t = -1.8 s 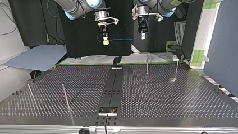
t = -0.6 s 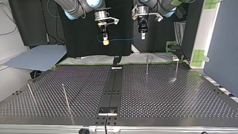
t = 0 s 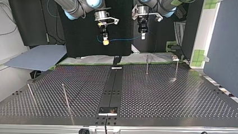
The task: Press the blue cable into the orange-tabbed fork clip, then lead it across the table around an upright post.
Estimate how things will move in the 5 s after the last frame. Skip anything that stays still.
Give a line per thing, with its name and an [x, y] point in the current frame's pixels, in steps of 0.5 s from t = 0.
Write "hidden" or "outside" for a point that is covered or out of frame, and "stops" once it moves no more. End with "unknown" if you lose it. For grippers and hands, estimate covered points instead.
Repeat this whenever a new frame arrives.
blue cable: [128, 40] [128, 40] [128, 40] [128, 40] [128, 40] [128, 40] [128, 39] [129, 36] [129, 35] [130, 36] [130, 40]
robot's right gripper: [106, 43] [106, 43] [106, 43] [106, 43] [106, 43] [106, 43] [108, 41] [109, 36] [109, 35] [109, 35] [111, 41]

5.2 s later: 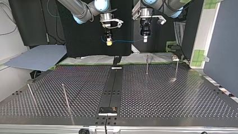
blue cable: [130, 41] [131, 44] [132, 47] [132, 49] [133, 52] [133, 56] [135, 54] [137, 56] stops
robot's left gripper: [145, 42] [147, 43] [150, 44] [150, 48] [151, 50] [152, 53] [155, 56] [157, 58] [159, 58] [157, 59] [158, 63]
robot's right gripper: [110, 43] [109, 46] [110, 51] [110, 52] [111, 55] [113, 55] [114, 55] [115, 57] [115, 56] [115, 58] [114, 60]

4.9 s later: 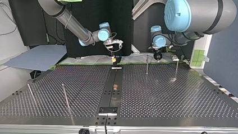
robot's left gripper: [159, 62] [158, 64] [158, 64] [158, 63] [155, 58] [153, 55] [151, 54] [150, 54] [150, 54] [149, 54] [147, 53]
robot's right gripper: [114, 59] [110, 63] stops

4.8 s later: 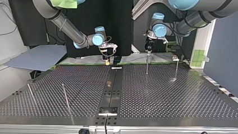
blue cable: [136, 59] [136, 59] [135, 59] [135, 59] [135, 59] [134, 60] [134, 60] [134, 60] [134, 60] [131, 62] [128, 67]
robot's left gripper: [148, 53] [147, 54] [145, 55] [142, 56] [141, 58] [139, 61] [141, 61] [141, 61] [141, 61] [139, 63] [135, 68]
robot's right gripper: [108, 62] [108, 62] [109, 62] [109, 62] [109, 62] [109, 62] [109, 62] [109, 62] [109, 62] [107, 63] [105, 68]

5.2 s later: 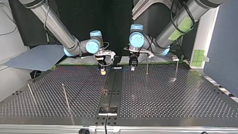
blue cable: [126, 68] [122, 70] [120, 76] [118, 80] [116, 85] [115, 90] [110, 94] [103, 100] [96, 102] [90, 106] [86, 107]
robot's left gripper: [133, 70] [128, 72] [126, 79] [126, 83] [124, 88] [123, 94] [118, 99] [112, 104] [105, 107] [100, 110] [96, 110]
robot's right gripper: [104, 71] [101, 78] [98, 82] [95, 85] [93, 89] [88, 93] [81, 98] [73, 101] [64, 102] [56, 102] [50, 102]

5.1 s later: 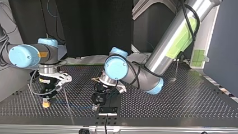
blue cable: [85, 108] [82, 104] [79, 100] [78, 96] [80, 94] [81, 92] [81, 92] [80, 91] [77, 89] [75, 86] [74, 83]
robot's left gripper: [95, 110] [90, 108] [88, 102] [89, 95] [90, 94] [94, 93] [96, 93] [96, 93] stops
robot's right gripper: [48, 102] [40, 101] [35, 99] [42, 92] [53, 84] [60, 79] [63, 74] [63, 69] [65, 62] [67, 55] [71, 47]

